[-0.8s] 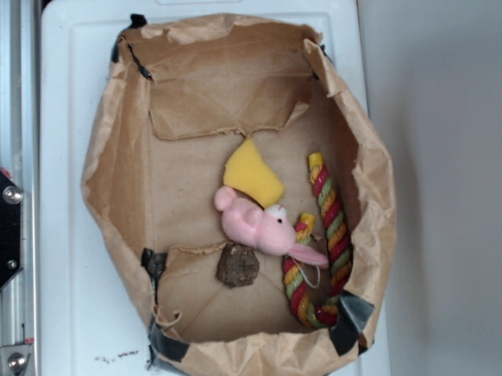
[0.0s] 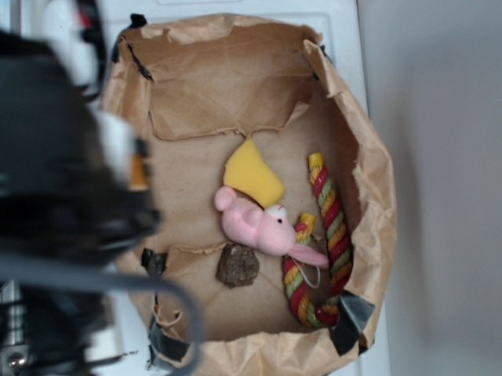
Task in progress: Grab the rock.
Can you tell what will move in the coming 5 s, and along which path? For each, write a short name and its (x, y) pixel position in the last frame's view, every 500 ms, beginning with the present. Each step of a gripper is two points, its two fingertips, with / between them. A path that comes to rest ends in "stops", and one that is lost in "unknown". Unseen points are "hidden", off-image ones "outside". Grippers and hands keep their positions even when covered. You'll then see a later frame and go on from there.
black robot gripper: (141, 171)/(27, 176) (249, 188)/(148, 202) (281, 199)/(186, 215) (275, 194)/(189, 228) (255, 211)/(188, 255) (279, 226)/(215, 269) (278, 239)/(217, 282) (250, 247)/(191, 290) (265, 250)/(206, 290) (272, 251)/(215, 289) (273, 251)/(216, 288)

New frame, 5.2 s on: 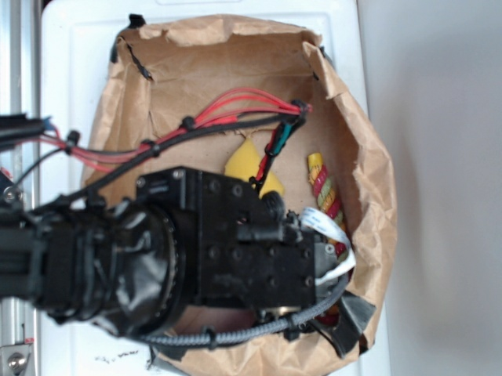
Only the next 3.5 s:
black robot gripper: (273, 251)/(216, 288) (271, 252)/(223, 284) (282, 251)/(240, 277) (289, 251)/(253, 273) (290, 251)/(255, 273) (287, 210)/(244, 225) (278, 145)/(229, 158) (243, 192)/(173, 200)

